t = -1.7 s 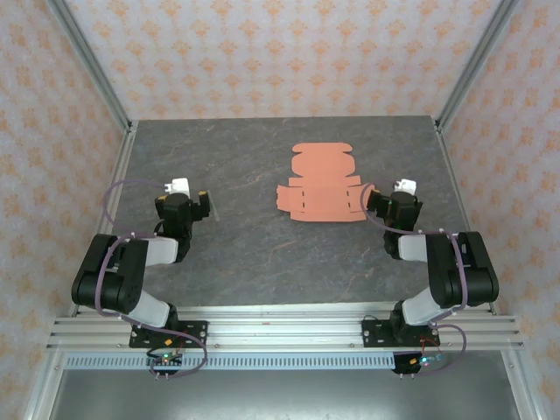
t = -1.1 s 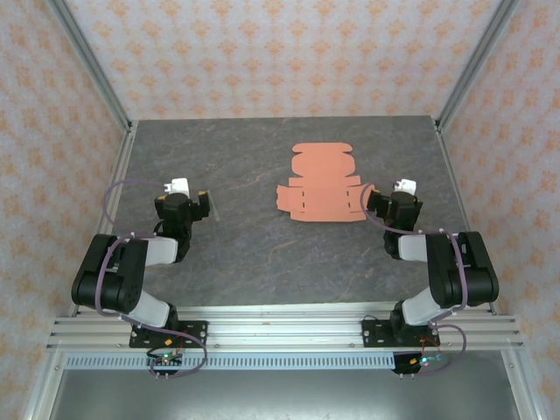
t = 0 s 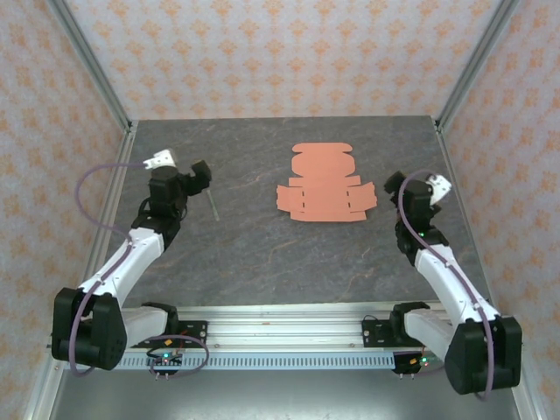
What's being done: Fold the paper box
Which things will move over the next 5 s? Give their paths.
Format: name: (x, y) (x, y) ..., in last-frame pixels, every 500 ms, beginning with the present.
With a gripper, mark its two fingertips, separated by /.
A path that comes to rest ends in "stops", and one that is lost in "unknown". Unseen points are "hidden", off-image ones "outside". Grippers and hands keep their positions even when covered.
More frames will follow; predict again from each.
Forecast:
salmon pink paper box blank: (325, 185) (325, 185) (323, 182) (318, 175) (316, 172) (316, 172) (316, 170) (295, 174) (283, 186) (279, 196) (279, 197)
robot's left gripper: (170, 175)/(200, 164) (256, 191)/(283, 194) (265, 193)/(289, 194) (250, 189)/(275, 188) (238, 169)/(262, 165) (240, 176)/(265, 173) (238, 178)/(263, 175) (237, 160)/(263, 164) (260, 131)/(279, 158) (287, 169)/(287, 169) (271, 173)/(271, 174)
robot's right gripper: (402, 177)/(425, 197) (355, 212)/(379, 227) (344, 210)/(355, 223) (360, 197)/(361, 198) (363, 165)/(370, 171) (352, 198)/(362, 211) (352, 188)/(352, 188) (341, 150)/(341, 150) (319, 164)/(319, 164) (319, 161)/(319, 161) (317, 186)/(331, 170)

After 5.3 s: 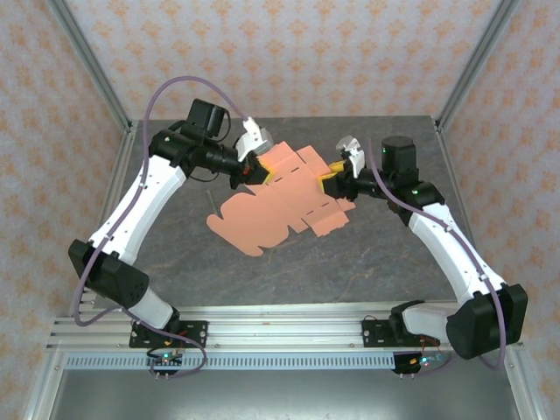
salmon pink paper box blank: (281, 198) (283, 199) (284, 199) (287, 200) (285, 204) (291, 213) (296, 223) (301, 232) (301, 229) stops
robot's left gripper: (274, 174)/(274, 174) (276, 172)/(276, 172) (272, 168)/(278, 179) (264, 170)/(272, 183) (273, 182)/(273, 183) (276, 191)/(277, 191) (274, 202)/(276, 202) (265, 206)/(272, 205) (249, 198)/(258, 197) (285, 216)/(288, 215) (298, 216)/(299, 215)
robot's right gripper: (318, 180)/(323, 172) (320, 179)/(323, 175) (322, 181)/(322, 181) (320, 187)/(320, 187) (322, 185)/(322, 185) (320, 190)/(320, 190) (322, 196)/(322, 196) (322, 194)/(322, 194) (322, 191)/(322, 191) (327, 195)/(327, 195) (329, 196)/(329, 196)

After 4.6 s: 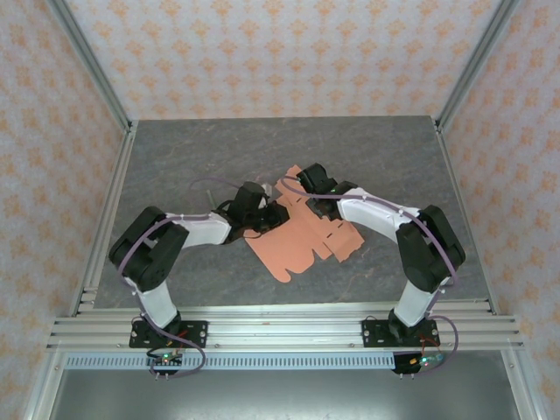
robot's left gripper: (287, 217)/(289, 216) (299, 218)/(299, 218) (301, 216)/(301, 216) (303, 213)/(303, 213) (301, 214)/(301, 213) (276, 212)/(282, 206) (247, 195)/(258, 190) (271, 202)/(286, 204) (267, 200)/(283, 202) (284, 205)/(292, 207) (291, 206)/(300, 209)
robot's right gripper: (327, 196)/(327, 196) (327, 195)/(327, 195) (316, 197)/(316, 197) (312, 200)/(312, 200) (313, 199)/(313, 199) (317, 191)/(317, 191) (320, 181)/(320, 181) (319, 183)/(319, 183) (319, 184)/(319, 184) stops

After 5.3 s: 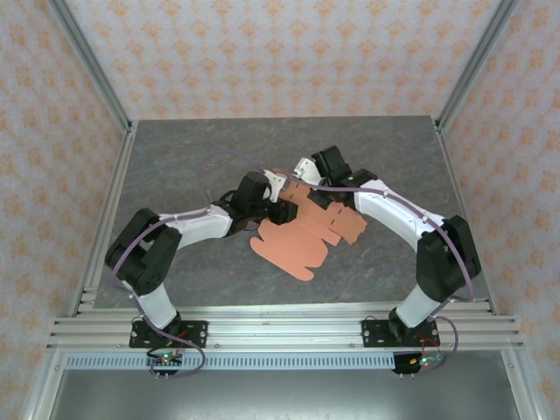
salmon pink paper box blank: (305, 224) (303, 226) (302, 226) (300, 226) (298, 227) (295, 226) (294, 225) (305, 220) (311, 223) stops
robot's left gripper: (287, 204)/(297, 208) (272, 178)/(283, 184) (273, 178)/(283, 185) (278, 172)/(287, 181) (284, 174)/(289, 181) (288, 185)/(292, 191) (290, 181)/(295, 187) (264, 185)/(274, 192) (238, 185)/(254, 190) (237, 171)/(253, 175) (262, 181)/(273, 184)
robot's right gripper: (318, 187)/(318, 187) (314, 189)/(314, 189) (313, 190)/(313, 190) (311, 192)/(311, 192) (311, 191)/(311, 191) (309, 186)/(309, 186) (307, 183)/(307, 183) (316, 183)/(316, 183) (314, 182)/(314, 182) stops

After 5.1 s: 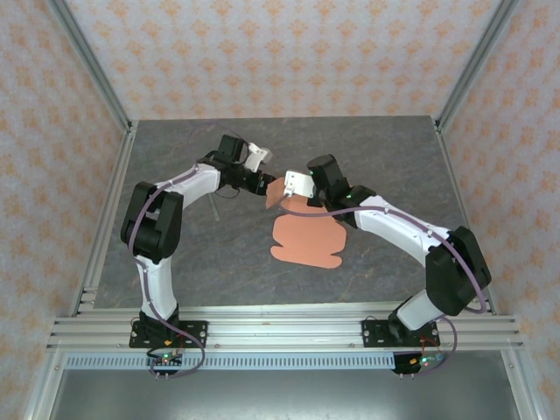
salmon pink paper box blank: (314, 220) (315, 221) (318, 223) (320, 219) (322, 219) (325, 220) stops
robot's left gripper: (268, 183)/(278, 187) (271, 188)/(279, 192) (277, 197)/(284, 203) (280, 200)/(287, 205) (283, 201)/(290, 206) (287, 199)/(293, 204) (289, 200)/(294, 205) (293, 201)/(298, 205) (291, 202)/(296, 207) (292, 202)/(296, 206) (296, 201)/(301, 206)

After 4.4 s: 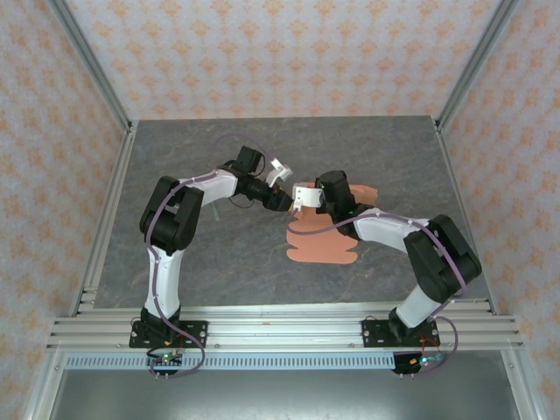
salmon pink paper box blank: (327, 221) (327, 220) (327, 218) (327, 217) (326, 216) (327, 215) (326, 214) (325, 213) (322, 213) stops
robot's left gripper: (291, 201)/(296, 206) (296, 201)/(301, 206) (297, 200)/(303, 204) (296, 197)/(302, 202) (296, 194)/(303, 198) (295, 194)/(303, 198) (297, 190)/(304, 195) (297, 188)/(305, 193) (298, 186)/(304, 189) (296, 183)/(302, 186) (294, 183)/(300, 186)

